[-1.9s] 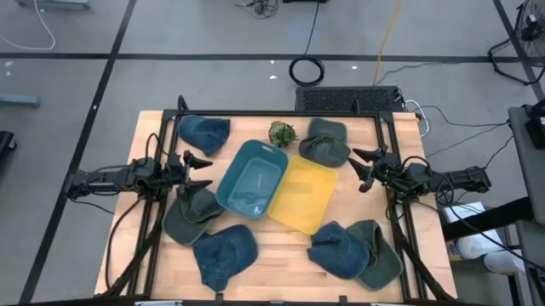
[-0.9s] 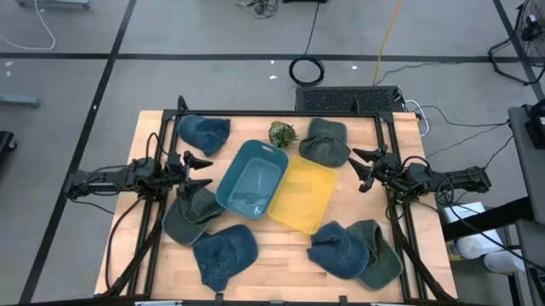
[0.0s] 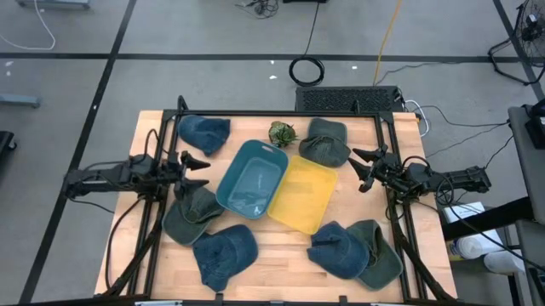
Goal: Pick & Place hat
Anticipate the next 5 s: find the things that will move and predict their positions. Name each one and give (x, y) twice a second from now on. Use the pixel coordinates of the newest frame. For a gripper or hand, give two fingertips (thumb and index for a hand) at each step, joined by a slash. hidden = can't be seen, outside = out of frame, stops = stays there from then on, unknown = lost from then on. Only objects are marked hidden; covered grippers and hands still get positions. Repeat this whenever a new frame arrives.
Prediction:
human hand: outside outside outside outside outside outside (133, 304)/(122, 302) (126, 299)/(114, 286) (142, 275)/(127, 260) (158, 262)/(142, 246) (176, 262)/(162, 247)
robot's left gripper: (211, 166)/(209, 182) (198, 138)/(205, 154) (190, 112)/(207, 128) (185, 95)/(207, 110) (186, 95)/(209, 107) (191, 94)/(211, 104) (183, 90)/(204, 97) (176, 97)/(196, 103) (177, 104)/(196, 108) (179, 109)/(198, 112) (183, 117)/(201, 123)

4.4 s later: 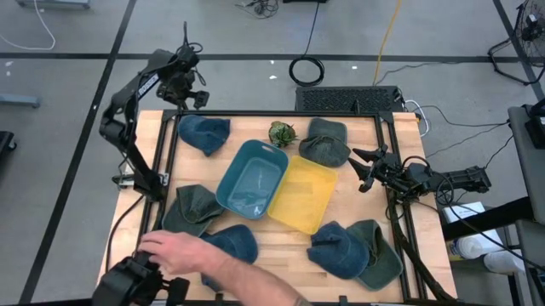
blue denim cap: (204, 133) (204, 133) (204, 133) (204, 133) (204, 132) (203, 131) (203, 129) (199, 119) (197, 111) (194, 109) (188, 114)
human hand: (154, 263)/(138, 247) (173, 260)/(159, 246) (186, 268)/(173, 253) (192, 273)/(178, 259) (192, 276)/(178, 262) (189, 277)/(174, 263) (186, 279)/(171, 264) (159, 296)/(144, 284) outside outside outside
robot's left gripper: (179, 108)/(198, 111) (183, 115)/(201, 120) (186, 123)/(204, 130) (190, 125)/(204, 131) (194, 127)/(198, 129) (196, 128)/(196, 128) (193, 123)/(194, 123) (189, 113)/(189, 113) (184, 105)/(184, 105) (180, 105)/(181, 105) (173, 112)/(174, 112)

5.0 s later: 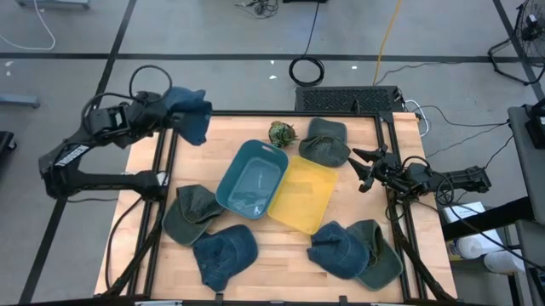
blue denim cap: (188, 114) (185, 122) (187, 128) (192, 130) (205, 125) (228, 121) (253, 122) (273, 124) (290, 129) (296, 134) (298, 135)
robot's left gripper: (173, 112)/(174, 112) (171, 120)/(171, 121) (170, 127)/(171, 127) (178, 128)/(178, 128) (187, 120)/(188, 120) (214, 119)/(214, 119) (239, 119)/(240, 119) (260, 121)/(260, 121) (277, 128)/(277, 128) (282, 133)/(282, 133) (283, 133)/(283, 133)

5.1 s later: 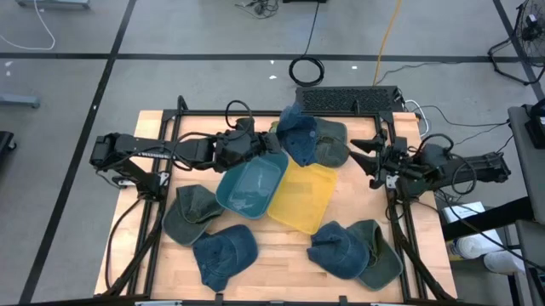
blue denim cap: (298, 135) (298, 135) (298, 136) (298, 136) (298, 138) (300, 138) (301, 138) (311, 142) (329, 151) (329, 163) (325, 166)
robot's left gripper: (283, 133)/(284, 133) (284, 134)/(284, 134) (284, 134)/(284, 134) (284, 134)/(284, 134) (284, 136)/(284, 136) (284, 136)/(284, 136) (283, 136)/(283, 136) (288, 147)/(292, 148) (284, 152)/(286, 155) (278, 151)/(278, 154) (278, 152)/(278, 154)
robot's right gripper: (349, 150)/(351, 140) (338, 139)/(342, 128) (325, 137)/(331, 122) (309, 137)/(319, 130) (308, 138)/(319, 134) (304, 140)/(313, 137) (309, 137)/(310, 137) (316, 134)/(316, 134) (333, 135)/(333, 135) (332, 157)/(332, 157) (331, 167)/(331, 167)

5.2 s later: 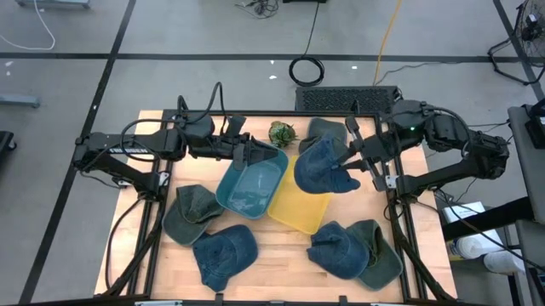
blue denim cap: (324, 167) (307, 184) (305, 188) (302, 202) (302, 202) (304, 199) stops
robot's right gripper: (329, 169)/(328, 168) (313, 181)/(313, 181) (309, 187)/(308, 187) (306, 200)/(306, 200) (307, 195)/(307, 194) (308, 184)/(308, 184) (308, 185)/(308, 182) (310, 187)/(309, 172) (311, 184)/(312, 166) (308, 181)/(309, 163) (309, 176)/(310, 158)

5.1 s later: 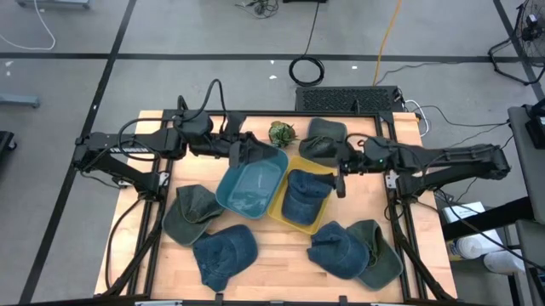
robot's left gripper: (278, 152)/(277, 155) (276, 162)/(274, 168) stops
robot's right gripper: (309, 174)/(310, 156) (324, 167)/(321, 146) (330, 183)/(326, 158) (334, 210)/(330, 185) (343, 241)/(337, 217) (346, 255)/(339, 231) (339, 258)/(334, 236) (347, 260)/(337, 239) (353, 262)/(338, 247) (353, 262)/(336, 251) (353, 256)/(337, 246)

